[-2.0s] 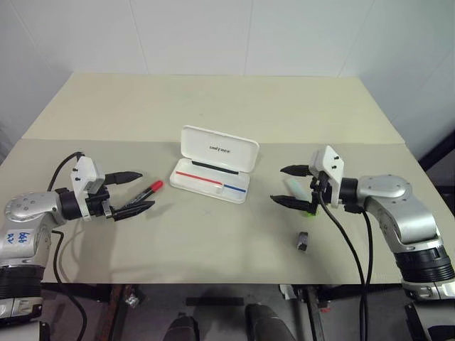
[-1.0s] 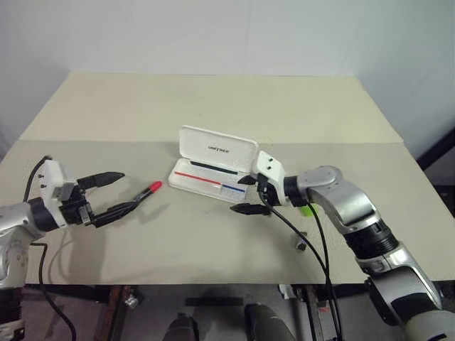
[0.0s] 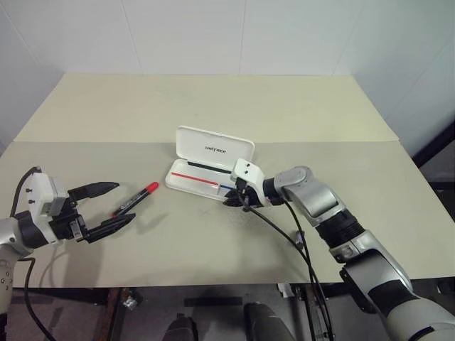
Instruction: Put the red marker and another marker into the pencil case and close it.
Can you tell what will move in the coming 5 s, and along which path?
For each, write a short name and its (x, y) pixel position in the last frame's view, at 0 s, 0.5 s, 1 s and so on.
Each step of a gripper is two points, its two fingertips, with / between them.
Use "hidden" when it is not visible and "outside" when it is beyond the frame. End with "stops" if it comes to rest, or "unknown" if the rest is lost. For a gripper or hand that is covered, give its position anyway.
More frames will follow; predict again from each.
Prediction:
white pencil case: (210, 166) (215, 153) (218, 188) (217, 190) (220, 192) (220, 192) (221, 192) (223, 191) stops
black marker with red cap: (136, 200) (136, 200) (136, 200) (138, 198) (141, 198) (141, 198) (143, 193) (153, 172) (180, 151) (223, 190) (227, 191)
pale green highlighter: hidden (297, 197) (297, 197) (299, 197) (302, 198) (302, 198) (303, 198) (306, 198) stops
left gripper: (119, 184)/(136, 215) (119, 182)/(136, 211) (124, 181)/(141, 210) (127, 181)/(144, 210) (129, 180)/(146, 207) (134, 185)/(155, 204) (140, 188)/(158, 200) (153, 167)/(163, 176) (181, 145)/(184, 153) (224, 184)/(225, 192) (230, 186)/(231, 194)
right gripper: (225, 195)/(223, 202) (229, 186)/(226, 191) (244, 217)/(243, 221) (238, 219)/(240, 232) (237, 209)/(242, 241) (242, 182)/(240, 218) (252, 176)/(248, 210) (260, 175)/(254, 209) (266, 175)/(260, 209) (282, 180)/(278, 215) (288, 181)/(279, 215)

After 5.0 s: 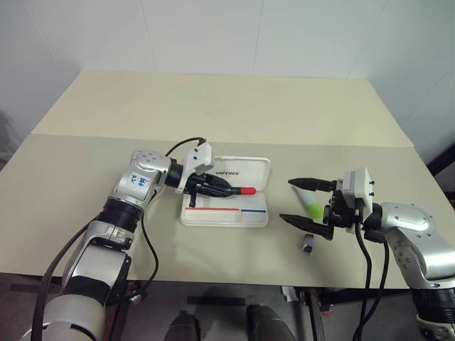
black marker with red cap: (227, 191) (226, 194) (224, 196) (224, 196) (220, 197) stops
pale green highlighter: (308, 199) (308, 199) (306, 198) (308, 198) (310, 196) (308, 195) (304, 184) (287, 157) (231, 185) (209, 203) (203, 211)
left gripper: (230, 186)/(231, 194) (234, 181)/(235, 204) (215, 171)/(221, 204) (169, 180)/(173, 214) (146, 180)/(151, 215) (150, 179)/(154, 214) (151, 178)/(156, 213) (150, 179)/(154, 214) (144, 179)/(150, 213) (141, 183)/(147, 218) (139, 183)/(145, 218)
right gripper: (288, 181)/(279, 215) (293, 180)/(282, 210) (308, 175)/(291, 200) (310, 182)/(290, 198) (310, 183)/(288, 196) (308, 184)/(290, 195) (301, 178)/(292, 184) (282, 150)/(273, 162) (222, 178)/(219, 195) (202, 197)/(199, 210) (196, 204)/(194, 217)

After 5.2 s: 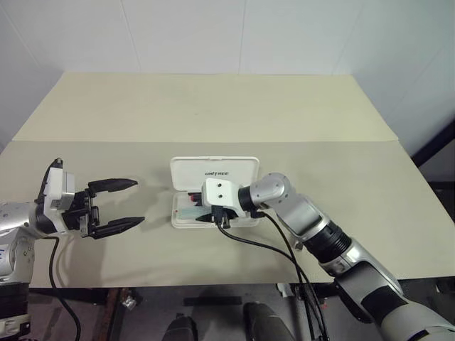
white pencil case: (215, 193) (217, 192) (220, 192) (223, 192) (227, 192) stops
black marker with red cap: (216, 198) (218, 198) (221, 198) (223, 198) stops
pale green highlighter: (203, 213) (206, 218) (209, 218) (212, 218) (215, 217) stops
small purple and black eraser: (299, 241) (301, 241) (304, 242) (306, 243) (309, 244) (309, 244) (309, 242) (302, 226) (266, 207) (250, 199) (254, 202)
left gripper: (138, 183)/(144, 218) (138, 182)/(145, 216) (140, 181)/(148, 215) (144, 181)/(152, 216) (149, 182)/(156, 216) (153, 180)/(160, 213) (153, 181)/(160, 214) (153, 182)/(160, 215) (153, 180)/(161, 214) (154, 177)/(161, 212) (155, 176)/(160, 211)
right gripper: (195, 205)/(195, 219) (201, 196)/(202, 225) (238, 195)/(244, 229) (285, 206)/(293, 238) (304, 215)/(303, 247) (308, 221)/(306, 253) (305, 227)/(306, 252) (297, 218)/(296, 233) (264, 198)/(259, 213) (250, 192)/(243, 201) (253, 196)/(246, 203)

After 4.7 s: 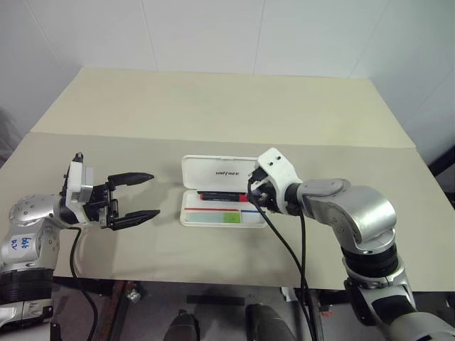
white pencil case: (227, 192) (227, 192) (227, 192) (228, 192) (231, 191) (232, 191) (232, 191) (232, 191) (233, 191) (232, 195) (231, 201)
small purple and black eraser: (252, 197) (255, 206) (257, 215) (257, 218) (259, 218) (259, 218) (259, 218) (259, 218) (261, 218) (260, 218) hidden
left gripper: (154, 176)/(160, 211) (156, 175)/(161, 210) (157, 174)/(161, 210) (157, 173)/(161, 209) (157, 159)/(166, 191) (164, 146)/(174, 176) (167, 139)/(178, 163) (174, 147)/(180, 158) (185, 148)/(187, 152) (212, 156)/(214, 159) (219, 173)/(219, 176)
right gripper: (252, 190)/(247, 197) (254, 199)/(246, 206) (256, 208)/(246, 216) (258, 190)/(239, 212) (264, 177)/(252, 208) (267, 183)/(260, 215) (267, 170)/(261, 203) (270, 162)/(262, 195) (277, 160)/(268, 192) (290, 167)/(280, 197) (298, 165)/(290, 196)

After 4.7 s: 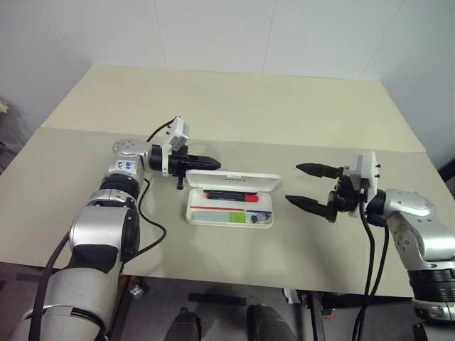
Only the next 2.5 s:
left gripper: (220, 163)/(221, 166) (218, 180)/(218, 182) (216, 196)/(215, 199) (217, 185)/(216, 187) (210, 166)/(211, 172) (168, 170)/(171, 198)
right gripper: (296, 166)/(285, 196) (300, 165)/(293, 196) (303, 163)/(302, 195) (305, 158)/(304, 190) (303, 155)/(301, 186) (295, 146)/(292, 178)

